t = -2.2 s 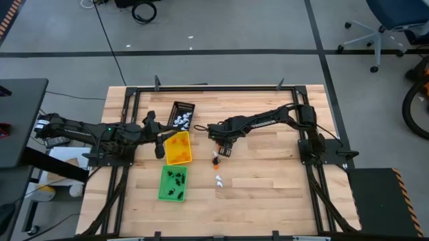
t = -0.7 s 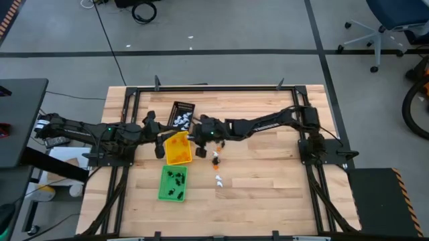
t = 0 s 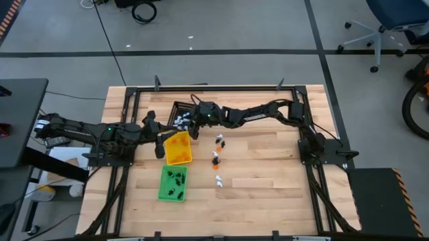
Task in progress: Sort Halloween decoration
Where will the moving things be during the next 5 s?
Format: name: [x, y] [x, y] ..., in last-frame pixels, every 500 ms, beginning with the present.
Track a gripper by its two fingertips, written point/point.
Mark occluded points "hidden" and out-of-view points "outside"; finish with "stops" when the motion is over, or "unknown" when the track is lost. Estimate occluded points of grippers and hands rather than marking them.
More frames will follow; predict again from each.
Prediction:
white ghost figure: [219, 137] hidden hidden hidden hidden hidden hidden hidden [285, 108] stops
robot's right gripper: [182, 123]/[184, 118] [206, 134]/[208, 128] [220, 139]/[220, 132] [220, 140]/[220, 133] [220, 138]/[220, 135] [222, 137]/[222, 135] [232, 117]/[233, 116] [269, 107]/[274, 104] [279, 106]/[286, 104] [280, 108]/[287, 106] [278, 111]/[285, 109]

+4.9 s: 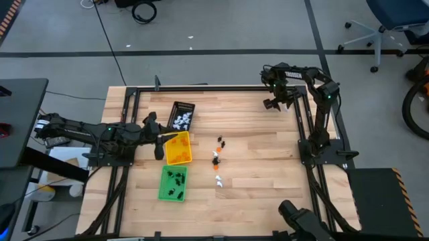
white ghost figure: [284, 108] [286, 108] [286, 108] [281, 109] hidden hidden hidden hidden hidden hidden [184, 125]
robot's right gripper: [280, 111]/[287, 109] [281, 106]/[288, 103] [289, 106]/[293, 104] [285, 111]/[288, 110] [258, 115]/[261, 113] [233, 134]/[235, 129] [232, 142]/[235, 135] [233, 144]/[235, 140] [229, 145]/[230, 143] [209, 140]/[210, 137] [187, 129]/[188, 126]

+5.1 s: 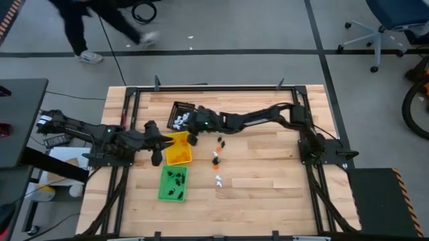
robot's right gripper: [183, 127]/[184, 124] [177, 123]/[179, 118] [187, 128]/[189, 122] [208, 138]/[210, 132] [216, 140]/[220, 132] [221, 143]/[225, 137] [224, 142]/[226, 138] [223, 140]/[224, 134] [222, 139]/[222, 133] [217, 137]/[216, 131] [217, 136]/[217, 131]

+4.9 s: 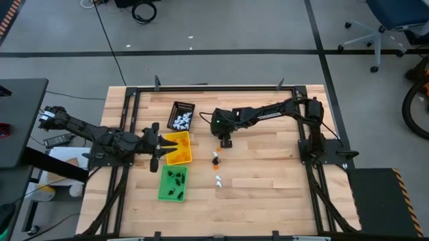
black spider figure: [221, 139] [221, 139] hidden hidden [185, 173] [177, 183] [178, 187] stops
robot's left gripper: [177, 146]/[177, 148] [177, 145]/[177, 148] [177, 150]/[177, 152] [170, 153]/[170, 156] [171, 144]/[172, 147] [172, 140]/[173, 142] stops
robot's right gripper: [217, 136]/[217, 130] [218, 137]/[218, 131] [220, 135]/[220, 134] [202, 150]/[202, 149] [185, 172]/[185, 171] [175, 185]/[174, 181] [194, 168]/[193, 161] [218, 159]/[217, 152] [218, 156]/[217, 149] stops

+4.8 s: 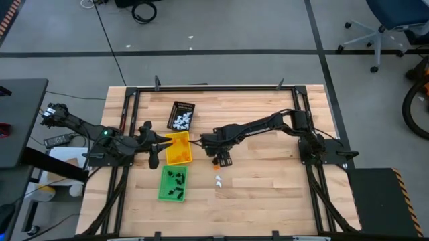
robot's right gripper: [220, 154]/[218, 147] [219, 153]/[218, 149] [212, 150]/[211, 146] [182, 152]/[181, 147] [186, 149]/[186, 140] [218, 160]/[216, 151] [229, 148]/[229, 140] [228, 149]/[228, 146] [224, 150]/[224, 149] [206, 167]/[206, 166] [187, 177]/[187, 177]

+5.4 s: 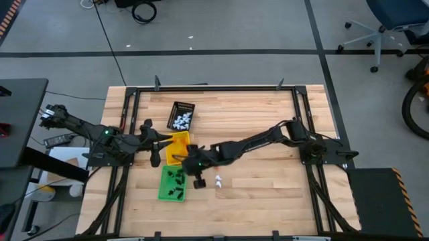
black bat figure: [180, 172] [180, 157] [178, 171] [176, 183] [174, 191] [175, 194] stops
robot's right gripper: [183, 172]/[182, 171] [183, 148]/[183, 147] [177, 179]/[177, 178] [178, 182]/[176, 176] [177, 182]/[175, 175] [206, 167]/[205, 160] [218, 157]/[219, 149] [216, 156]/[218, 146] [211, 155]/[214, 146] [217, 157]/[219, 148] [218, 156]/[218, 151]

